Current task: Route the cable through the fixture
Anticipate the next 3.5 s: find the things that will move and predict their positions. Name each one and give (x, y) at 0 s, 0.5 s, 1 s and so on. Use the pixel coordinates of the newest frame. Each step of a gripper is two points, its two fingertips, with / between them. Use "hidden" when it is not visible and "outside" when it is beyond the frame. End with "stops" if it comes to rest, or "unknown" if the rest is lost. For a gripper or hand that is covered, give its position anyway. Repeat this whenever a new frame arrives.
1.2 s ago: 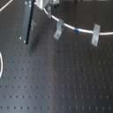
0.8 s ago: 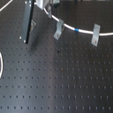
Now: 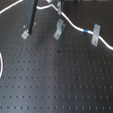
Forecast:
white cable with colored bands: (60, 11) (59, 11) (58, 12) (59, 14) (59, 15) (58, 16) (56, 16) (57, 17)
robot gripper: (60, 15)/(62, 13) (59, 16)/(61, 14) (58, 16)/(60, 15) (58, 17)/(60, 17) (58, 19)/(60, 19) (57, 18)/(59, 19) stops

